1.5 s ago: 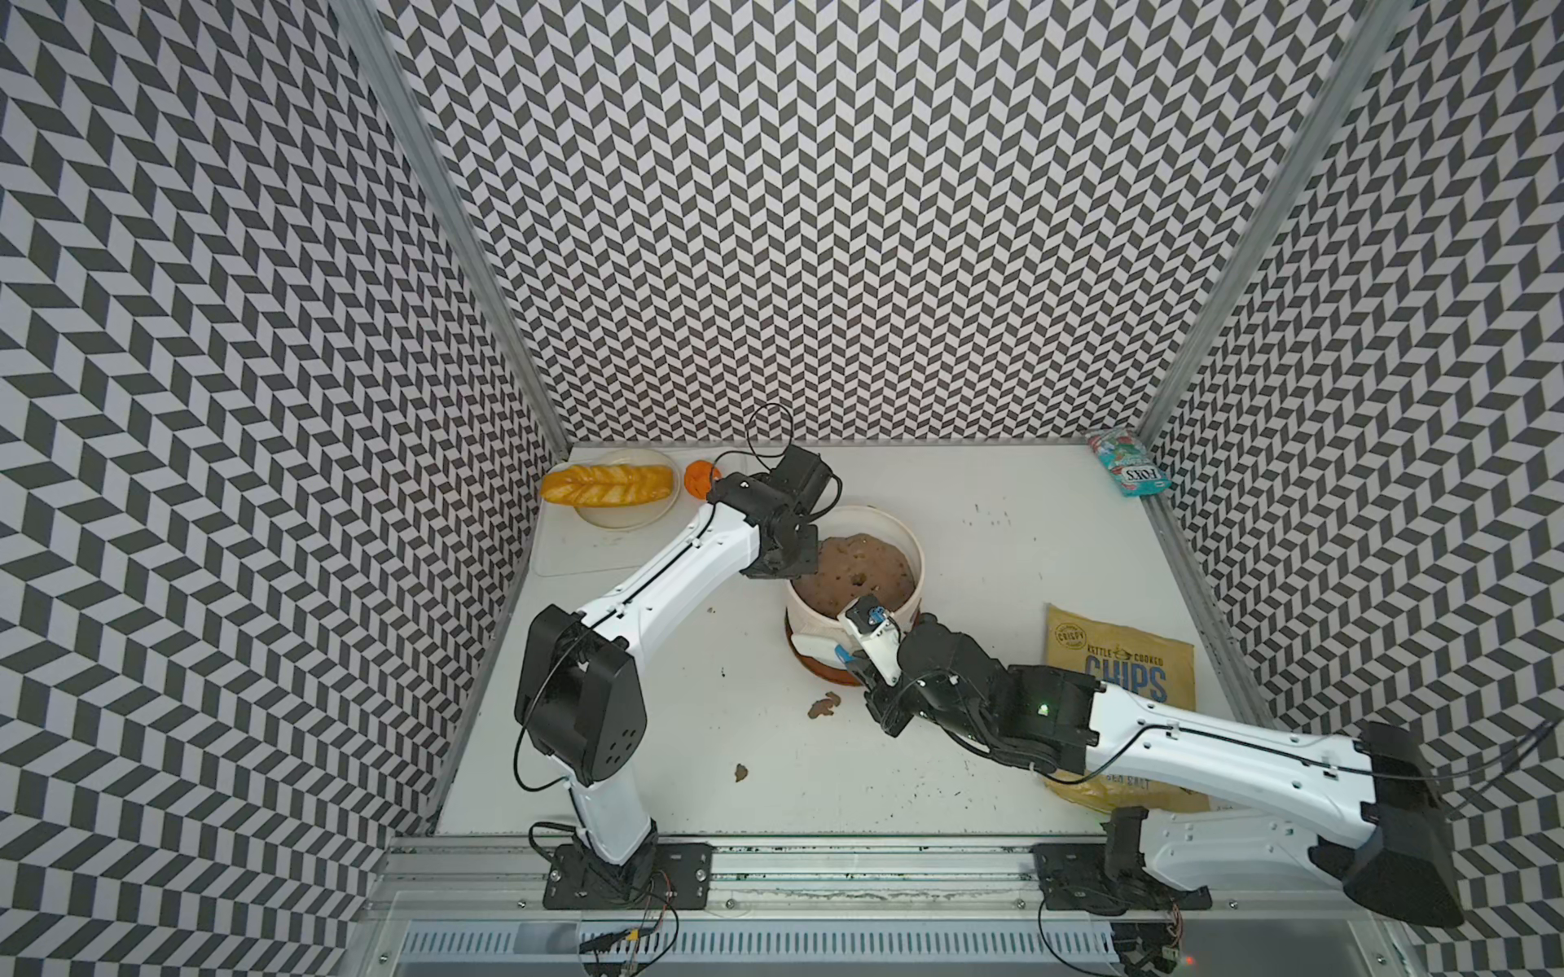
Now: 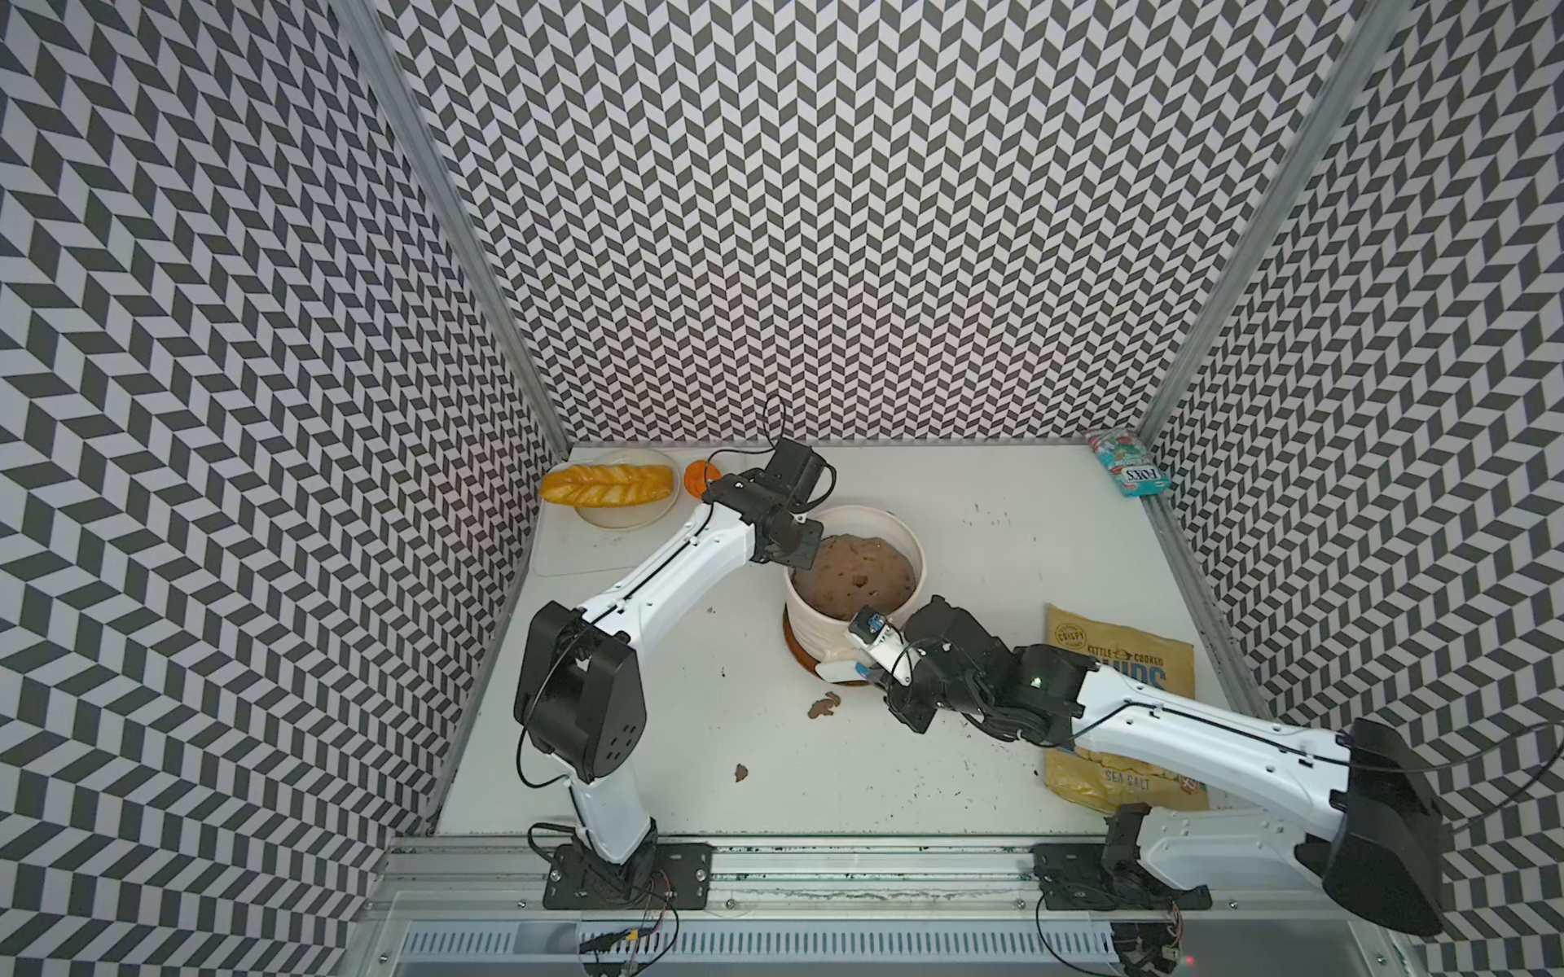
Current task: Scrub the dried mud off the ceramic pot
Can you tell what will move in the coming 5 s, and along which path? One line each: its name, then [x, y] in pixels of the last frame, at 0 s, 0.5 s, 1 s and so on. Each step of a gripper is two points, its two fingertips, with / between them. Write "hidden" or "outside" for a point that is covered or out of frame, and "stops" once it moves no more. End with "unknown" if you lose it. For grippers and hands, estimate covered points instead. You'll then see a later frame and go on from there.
left gripper: [787, 567]/[806, 572] [790, 564]/[809, 572] [794, 562]/[811, 572] [794, 560]/[811, 569] [792, 553]/[809, 563] [786, 566]/[805, 572] [786, 594]/[807, 596] [788, 614]/[810, 614] [792, 620]/[814, 618] [787, 611]/[809, 611] [787, 606]/[809, 606]
right gripper: [872, 679]/[877, 667] [874, 686]/[876, 673] [875, 692]/[875, 680] [873, 696]/[873, 684] [870, 698]/[870, 686] [874, 699]/[874, 686] [884, 703]/[884, 689] [892, 708]/[892, 694] [894, 711]/[894, 696] [880, 706]/[882, 691] [860, 703]/[870, 694]

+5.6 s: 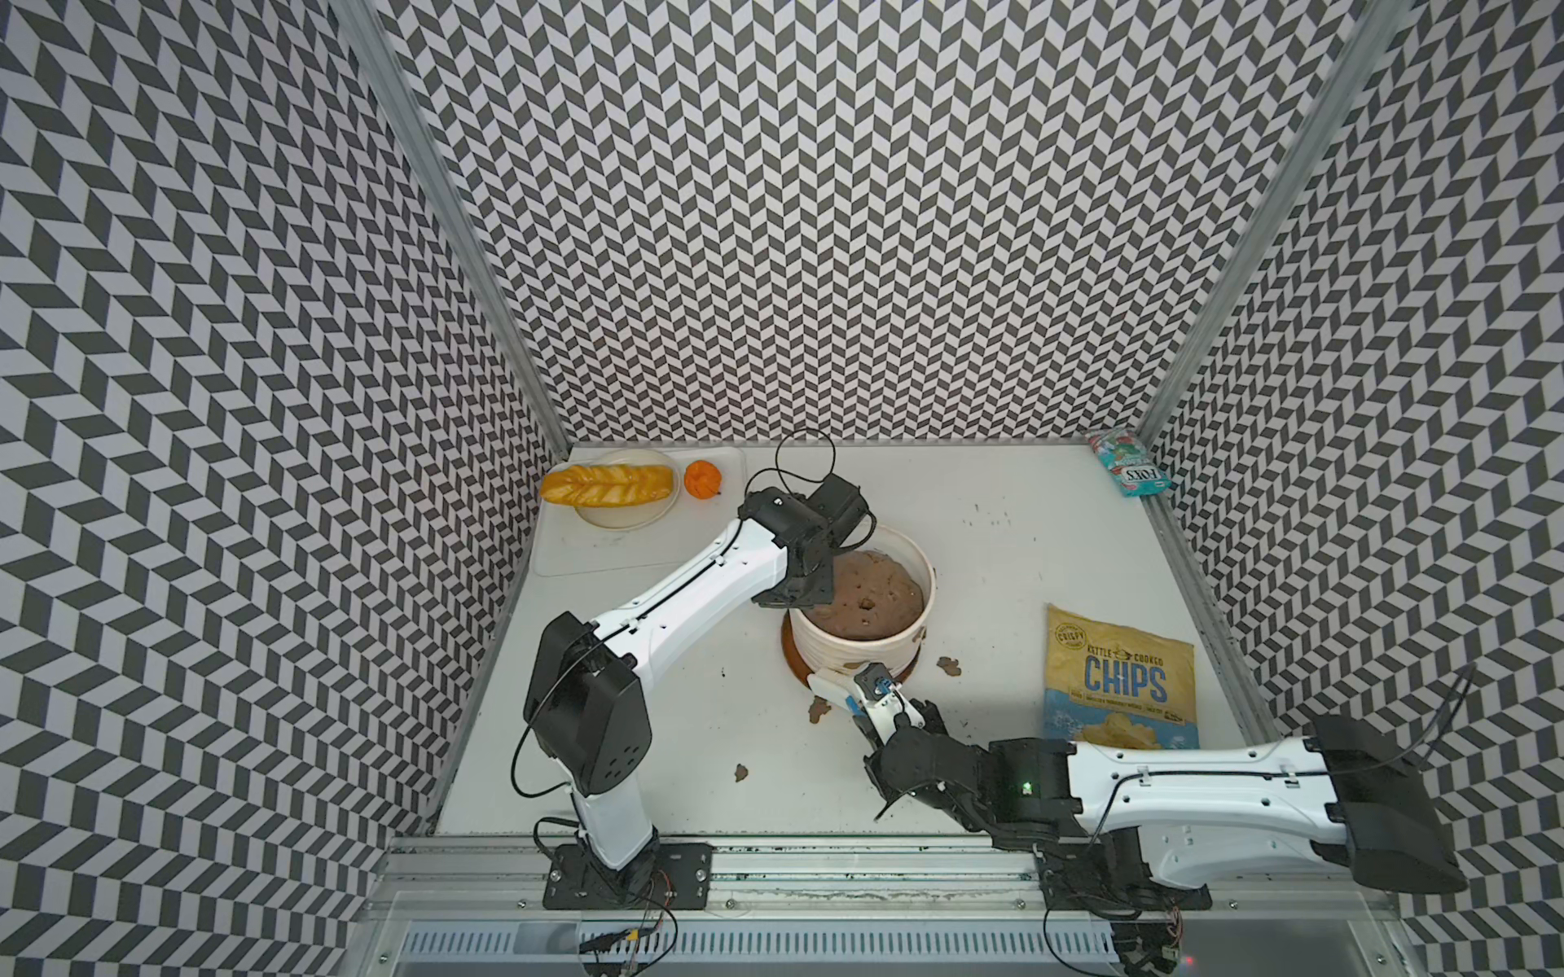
white and blue scrub brush: [850, 706] [861, 689] [872, 680] [879, 687] [884, 696] [883, 693] [886, 689] [887, 691] [864, 697] [858, 691] [855, 684]
left gripper: [787, 603]/[809, 603] [787, 602]/[809, 602] [787, 600]/[809, 600] [787, 595]/[809, 597] [787, 591]/[809, 593] [787, 587]/[809, 590] [787, 583]/[809, 587] [787, 580]/[809, 585] [792, 572]/[811, 579] [806, 559]/[822, 570] [814, 552]/[829, 564]
right gripper: [853, 718]/[865, 711] [870, 700]/[877, 689] [885, 689]/[888, 677] [889, 695]/[892, 682] [895, 704]/[898, 691] [892, 700]/[894, 686] [893, 694]/[894, 681] [896, 696]/[895, 683] [882, 702]/[879, 690] [878, 696]/[878, 684] [876, 689]/[876, 677]

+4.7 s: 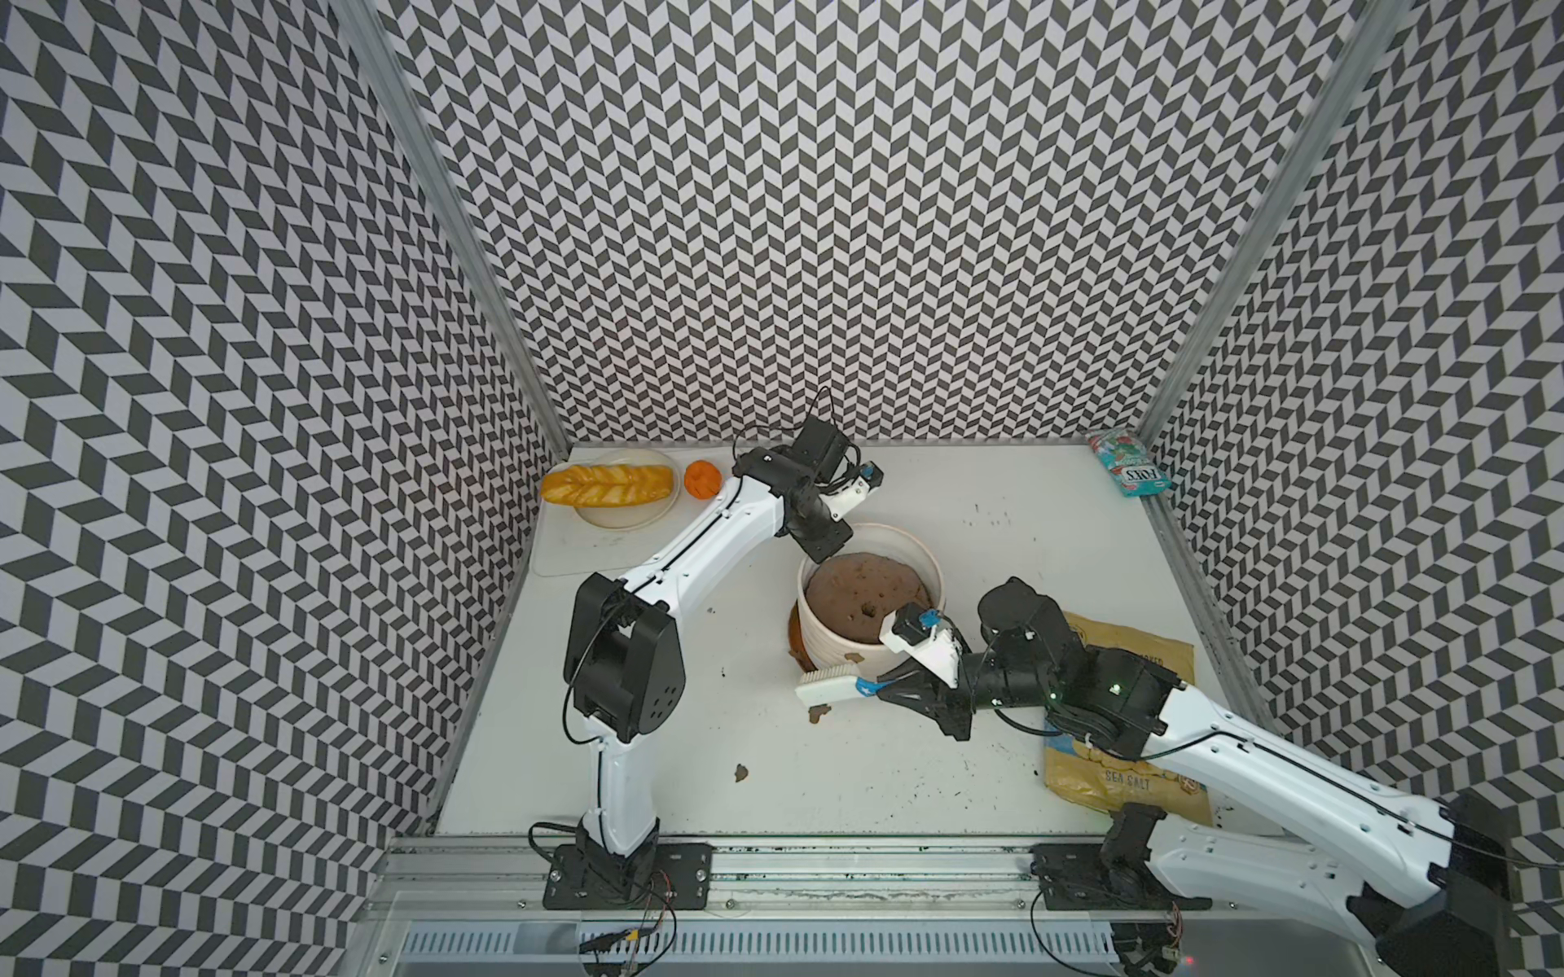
white and blue scrub brush: [855, 689] [855, 681] [857, 681] [862, 686] [866, 685] [866, 664] [863, 680] [889, 708] [875, 701] [876, 692] [886, 692]
left gripper: [811, 554]/[826, 567] [816, 550]/[831, 562] [808, 558]/[825, 568] [798, 583]/[819, 587] [797, 604]/[819, 607] [797, 598]/[819, 600] [796, 595]/[818, 598] [794, 591]/[816, 594] [793, 586]/[815, 589] [791, 578]/[813, 583] [789, 572]/[811, 577]
right gripper: [877, 694]/[877, 681] [875, 686]/[875, 674] [881, 687]/[881, 675] [890, 694]/[890, 681] [892, 696]/[893, 681] [880, 677]/[885, 664] [875, 692]/[882, 679] [897, 718]/[904, 706] [884, 711]/[889, 699] [883, 701]/[889, 690] [894, 699]/[900, 689]

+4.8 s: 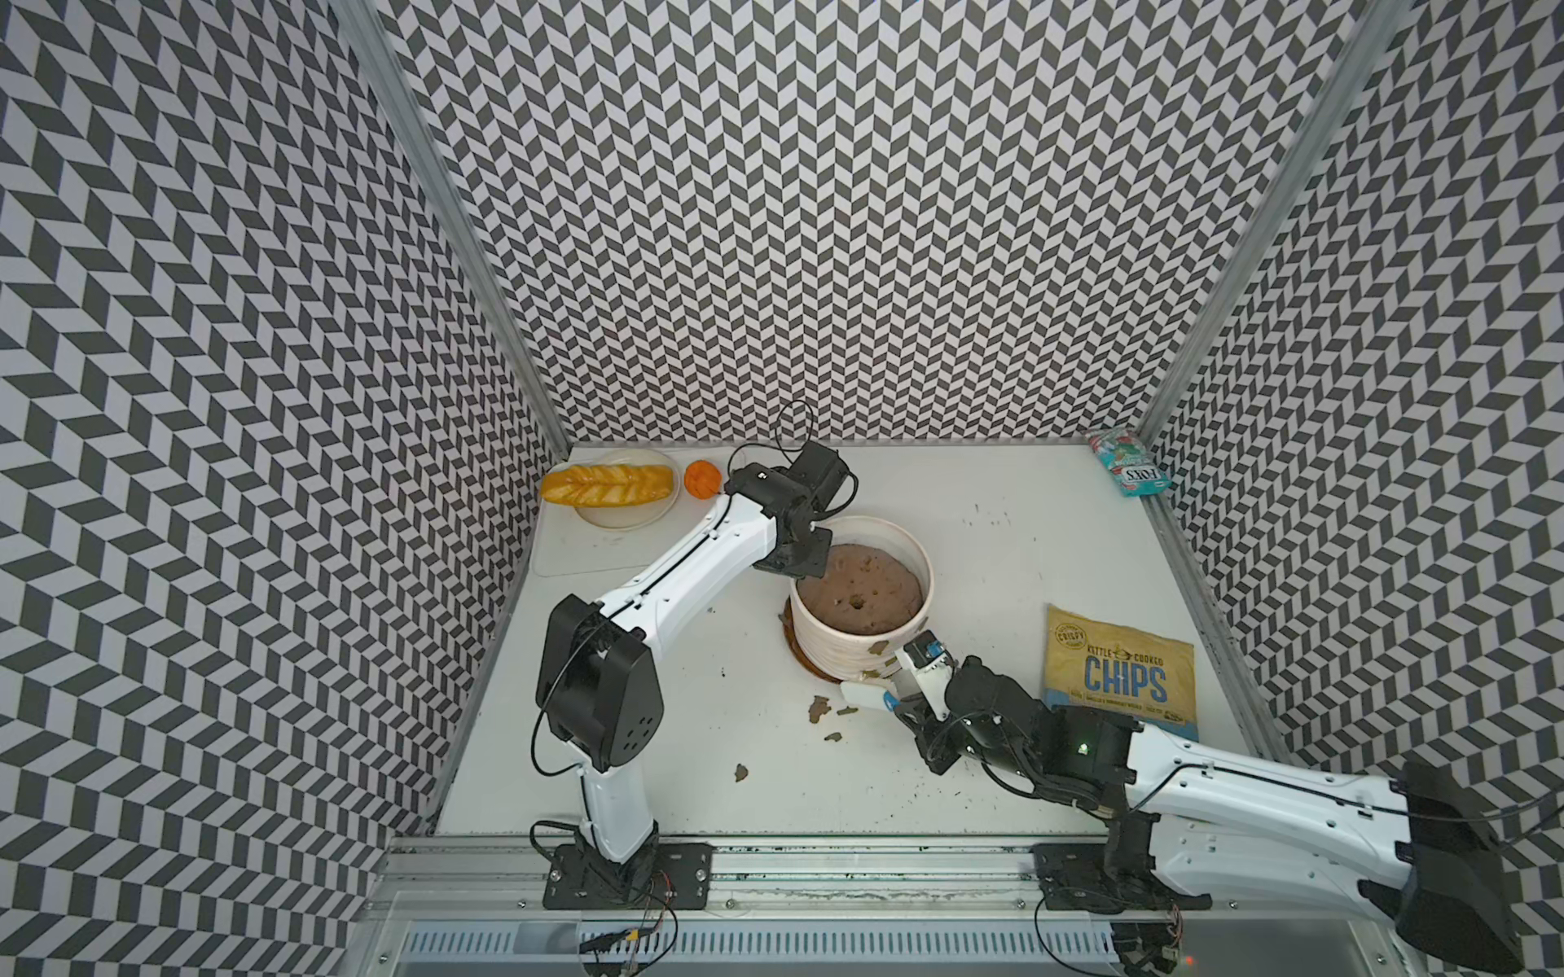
white and blue scrub brush: [889, 701] [882, 679] [874, 657] [878, 656] [885, 661] [885, 665] [875, 667] [864, 669] [863, 675] stops
left gripper: [789, 574]/[811, 579] [789, 568]/[810, 574] [789, 563]/[809, 570] [790, 559]/[810, 567] [791, 556]/[811, 564] [792, 552]/[811, 560] [794, 547]/[811, 556] stops
right gripper: [894, 708]/[902, 699] [892, 686]/[897, 675] [890, 664]/[893, 652] [894, 663]/[895, 651] [899, 667]/[899, 655] [897, 670]/[897, 658] [885, 673]/[886, 661] [872, 676]/[875, 663] stops

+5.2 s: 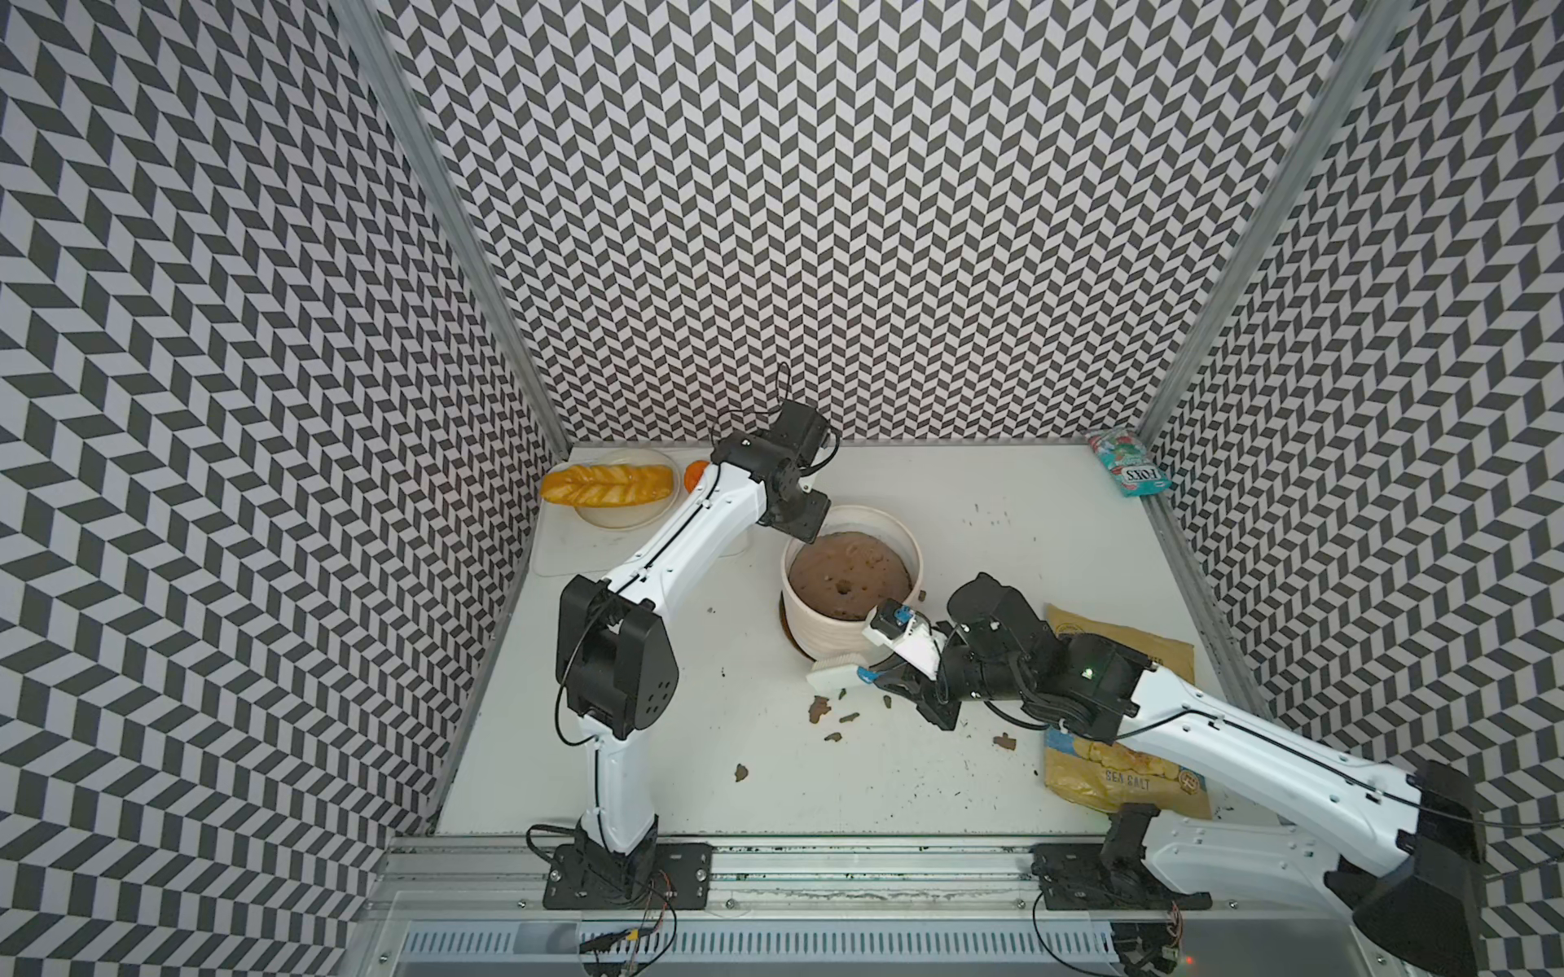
white and blue scrub brush: [860, 674] [863, 669] [872, 672] [880, 662] [887, 652] [914, 647] [897, 664] [923, 644] [943, 630] [954, 616] [962, 607]
left gripper: [797, 540]/[811, 550] [782, 562]/[804, 567] [777, 598]/[799, 598] [778, 589]/[800, 590] [779, 579]/[802, 581] [782, 567]/[804, 569] [785, 562]/[804, 567] [785, 561]/[804, 566] [767, 551]/[788, 554] [737, 534]/[760, 534] [709, 531]/[736, 529]
right gripper: [872, 679]/[872, 667] [880, 677]/[880, 664] [892, 681]/[892, 669] [896, 670]/[896, 658] [899, 659]/[899, 647] [926, 655]/[926, 642] [916, 669]/[916, 657] [936, 651]/[935, 638] [949, 638]/[953, 628] [956, 627]/[965, 621] [959, 620]/[974, 617]

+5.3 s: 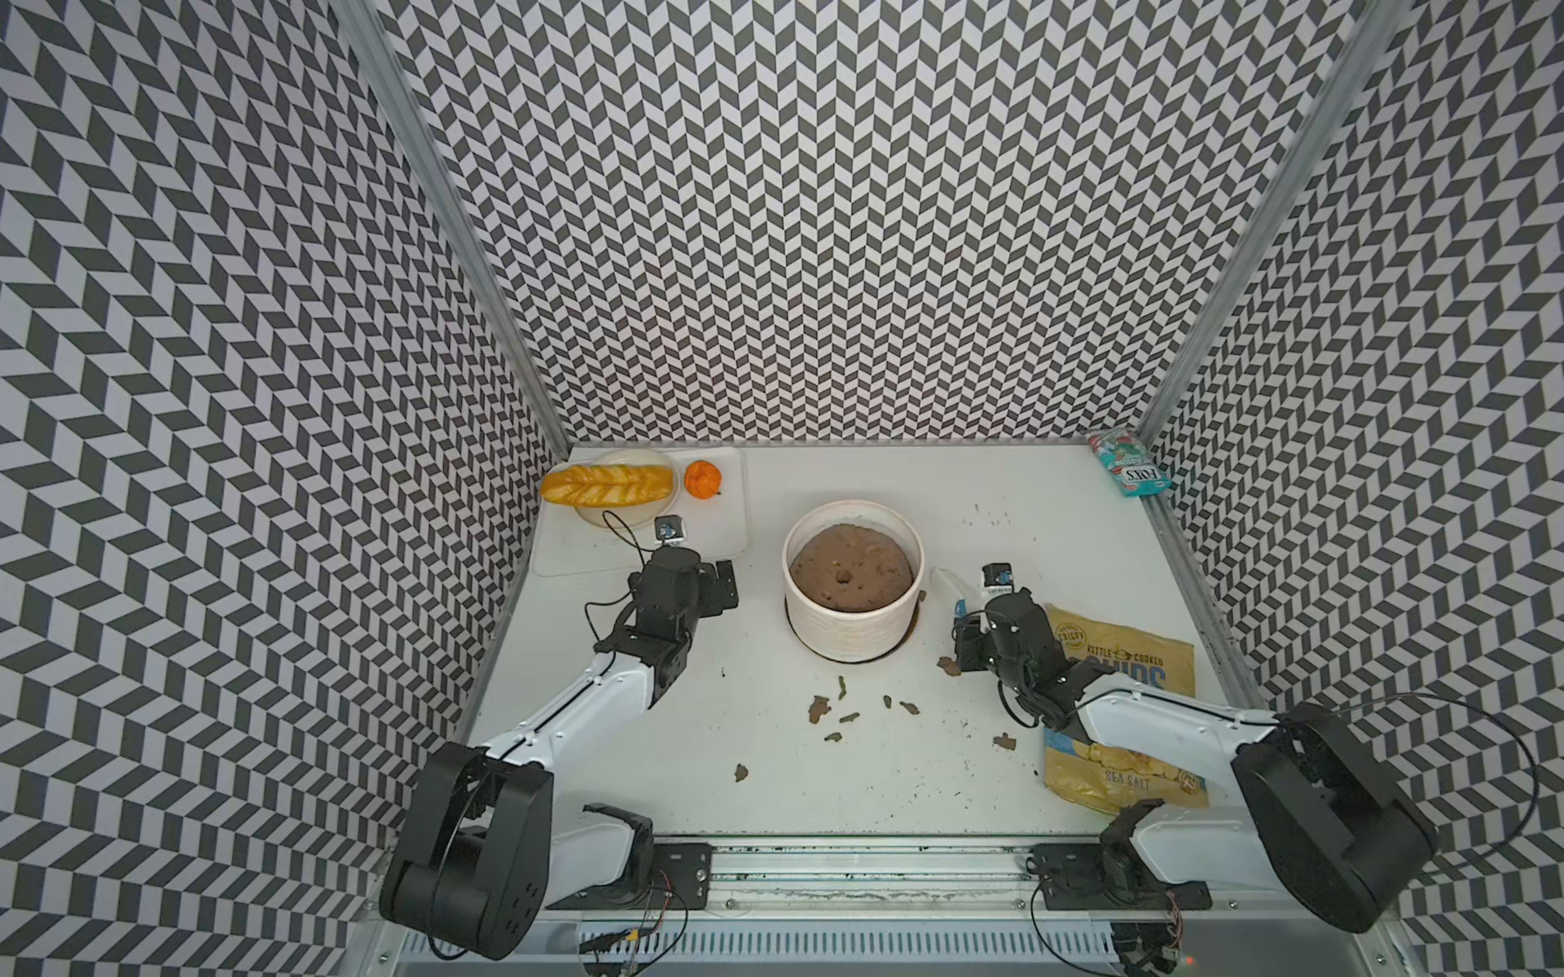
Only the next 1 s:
left gripper: [696, 564]/[731, 564] [635, 562]/[719, 557] [629, 559]/[712, 552]
right gripper: [953, 625]/[970, 620] [975, 581]/[1017, 581] [1035, 563]/[1092, 579]

